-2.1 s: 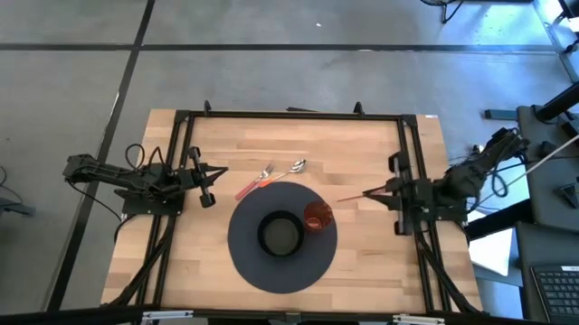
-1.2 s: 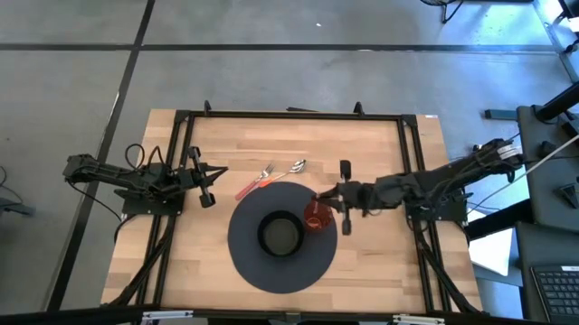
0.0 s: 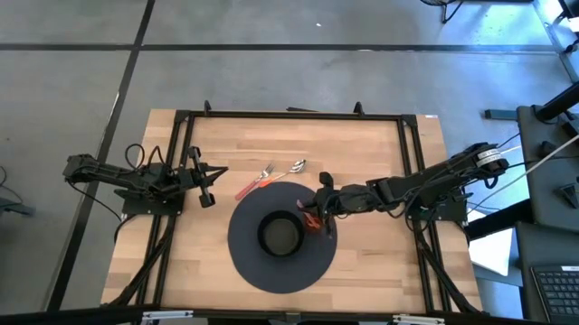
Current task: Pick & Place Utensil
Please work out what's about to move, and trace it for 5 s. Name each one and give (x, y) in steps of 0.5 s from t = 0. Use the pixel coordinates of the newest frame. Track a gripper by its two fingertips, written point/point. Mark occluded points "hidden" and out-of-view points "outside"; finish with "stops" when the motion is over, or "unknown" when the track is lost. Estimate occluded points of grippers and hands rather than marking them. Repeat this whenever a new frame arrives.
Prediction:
robot's right gripper: (298, 208)/(298, 207) (298, 210)/(298, 206) (302, 212)/(302, 203) (318, 210)/(317, 200) (361, 184)/(361, 184) (374, 188)/(374, 188) (377, 184)/(377, 184) (376, 186)/(375, 185) (372, 182)/(372, 181) stops

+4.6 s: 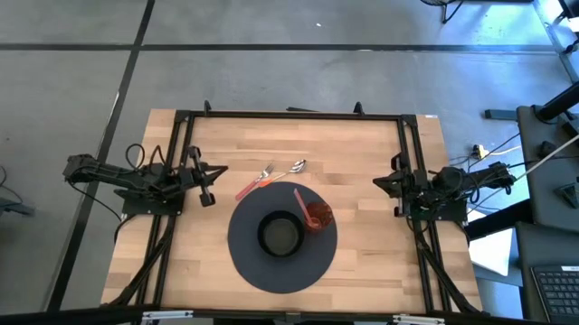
robot's left gripper: (228, 167)/(228, 168) (228, 165)/(228, 166) (226, 163)/(226, 164) (229, 163)/(229, 163) (237, 170)/(237, 170) (237, 165)/(238, 166) (251, 183)/(252, 188) (248, 180)/(251, 187) (251, 176)/(256, 186) (247, 174)/(250, 185) (246, 174)/(247, 184)

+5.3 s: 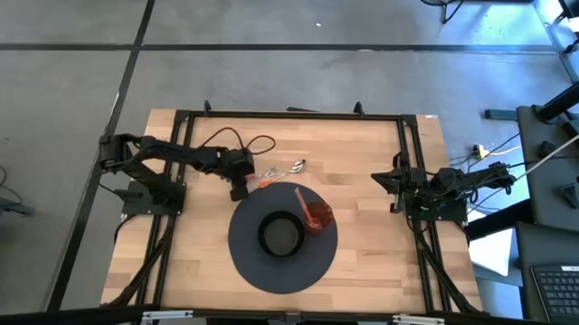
pink-handled fork: (254, 178) (252, 171) (252, 169) (252, 168) (252, 168) (252, 168) (252, 169) (250, 166) (252, 175) (255, 194) (264, 214)
robot's left gripper: (246, 176)/(247, 181) (245, 171)/(246, 172) (245, 168)/(245, 168) (256, 164)/(256, 167) (253, 163)/(254, 169) (254, 166)/(254, 172) (253, 168)/(253, 170) (254, 162)/(254, 163) (256, 172)/(256, 174) (262, 189)/(262, 191) (272, 214)/(272, 215)

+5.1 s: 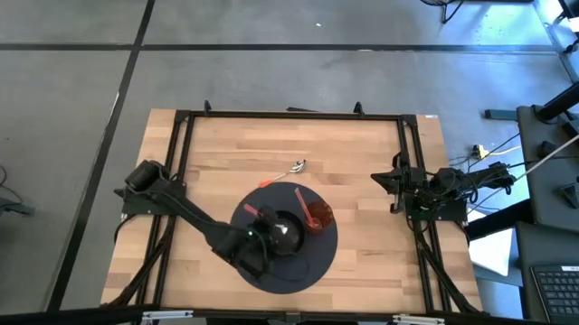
robot's left gripper: (273, 220)/(273, 221) (271, 218)/(270, 219) (271, 218)/(271, 218) (272, 218)/(272, 218) (262, 210)/(262, 210) (258, 181)/(258, 181) (237, 168)/(237, 168) stops

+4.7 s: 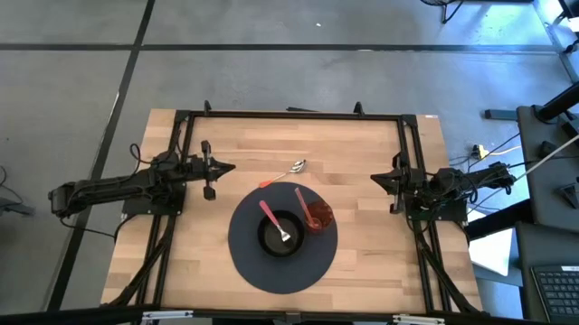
robot's left gripper: (235, 166)/(236, 167) (235, 166)/(235, 166) (234, 158)/(234, 158) (234, 157)/(234, 157) (234, 157)/(234, 157) (234, 157)/(234, 157) (234, 157)/(234, 157) (234, 157)/(234, 157) (232, 151)/(232, 152) (228, 145)/(228, 145) (228, 145)/(228, 145)
robot's right gripper: (371, 178)/(371, 177) (370, 179)/(370, 178) (370, 176)/(370, 175) (367, 175)/(367, 175) (361, 161)/(361, 161) (341, 152)/(341, 152) (305, 137)/(305, 136) (290, 148)/(289, 146) (285, 157)/(280, 145) (280, 170)/(274, 158) (282, 179)/(275, 168)

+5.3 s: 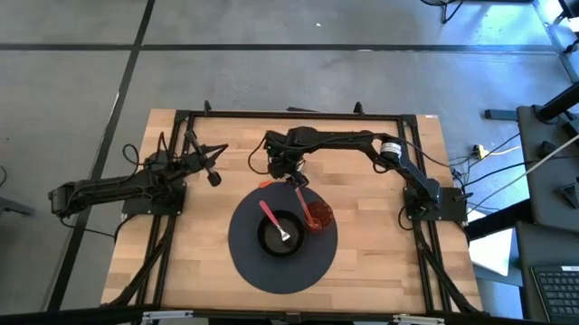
orange-handled spoon: (283, 174) (283, 173) (284, 176) (284, 176) (283, 175) (283, 175) (283, 175) (282, 174) (277, 167) (269, 154) (264, 144)
robot's right gripper: (284, 183)/(277, 173) (284, 181)/(277, 171) (284, 178)/(282, 175) (283, 176)/(282, 176) (282, 174)/(281, 172) (287, 175)/(283, 168) (286, 175)/(284, 171) (285, 173)/(285, 172) (281, 167)/(281, 166) (274, 156)/(274, 156) (271, 143)/(271, 143)

